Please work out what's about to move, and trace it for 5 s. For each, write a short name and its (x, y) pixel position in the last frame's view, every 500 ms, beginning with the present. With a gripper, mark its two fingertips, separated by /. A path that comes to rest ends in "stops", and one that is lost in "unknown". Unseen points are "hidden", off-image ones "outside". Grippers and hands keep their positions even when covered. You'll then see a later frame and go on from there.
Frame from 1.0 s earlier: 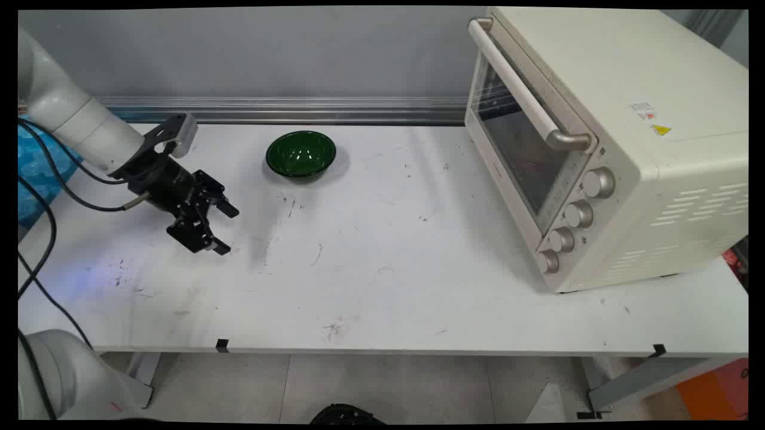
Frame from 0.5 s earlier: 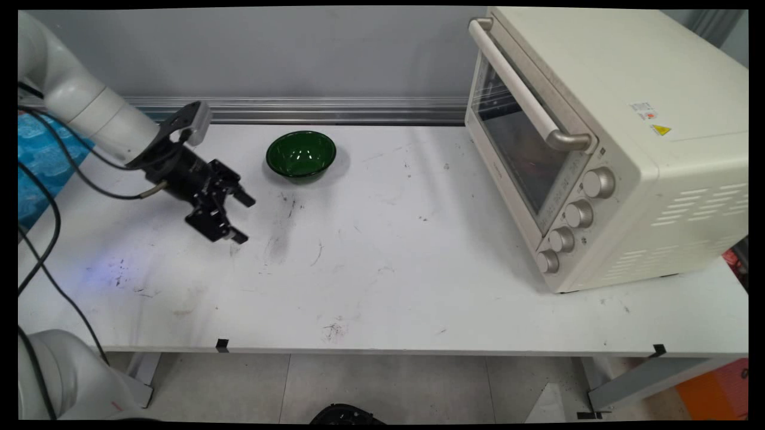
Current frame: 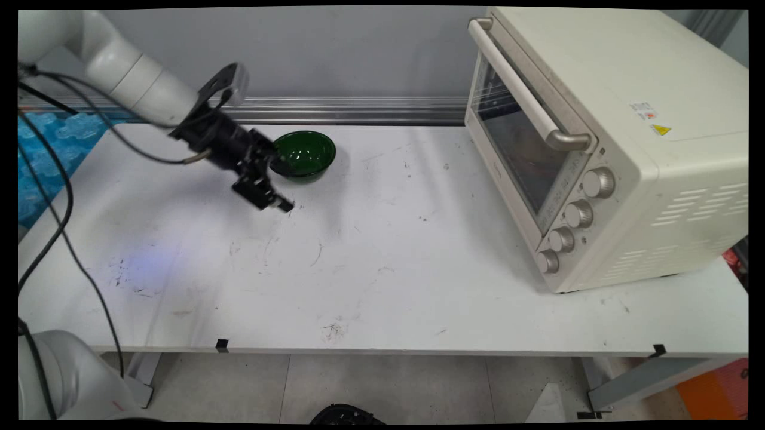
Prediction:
black two-finger gripper: (290, 208)/(290, 171) (341, 169)/(338, 138) (388, 131)/(381, 105) (432, 93)/(421, 71) (476, 56)/(461, 37) (509, 46)/(495, 27) (531, 50)/(516, 31) (538, 59)/(523, 40) (533, 70)/(521, 55) (530, 73)/(522, 62) (526, 72)/(519, 62)

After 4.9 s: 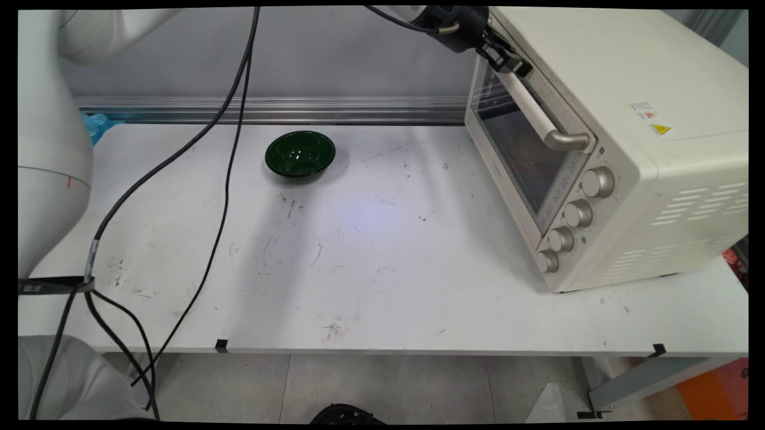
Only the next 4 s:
glass oven door with handle: (524, 123) (521, 124) (514, 125) (506, 128) (496, 131) (486, 135) (477, 142) (467, 148) (460, 153)
black two-finger gripper: (527, 72)/(520, 62) (520, 72)/(513, 62) (511, 76)/(504, 67) (498, 88)/(492, 78) (485, 103)/(478, 92) (470, 117)/(464, 107) (452, 132)/(446, 121) (437, 150)/(433, 139) (427, 162)/(422, 153)

